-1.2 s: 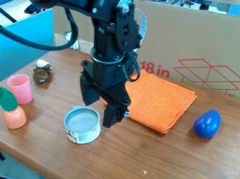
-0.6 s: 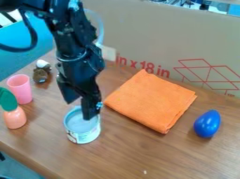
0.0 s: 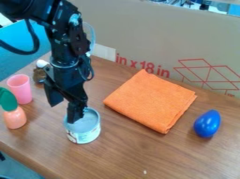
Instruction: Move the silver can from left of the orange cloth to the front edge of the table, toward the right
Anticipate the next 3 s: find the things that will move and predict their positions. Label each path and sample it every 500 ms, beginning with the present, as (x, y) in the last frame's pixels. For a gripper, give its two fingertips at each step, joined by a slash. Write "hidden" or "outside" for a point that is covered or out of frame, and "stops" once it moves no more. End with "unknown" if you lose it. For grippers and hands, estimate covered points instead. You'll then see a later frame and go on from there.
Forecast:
silver can with white label: (82, 125) (86, 128) (104, 142) (123, 156) (139, 164) (154, 171) (163, 175)
black robot gripper: (56, 105)/(72, 121) (60, 110)/(76, 126) (81, 126)/(98, 144) (102, 143)/(120, 161) (115, 145)/(134, 164) (126, 145)/(146, 164) (132, 144)/(154, 164)

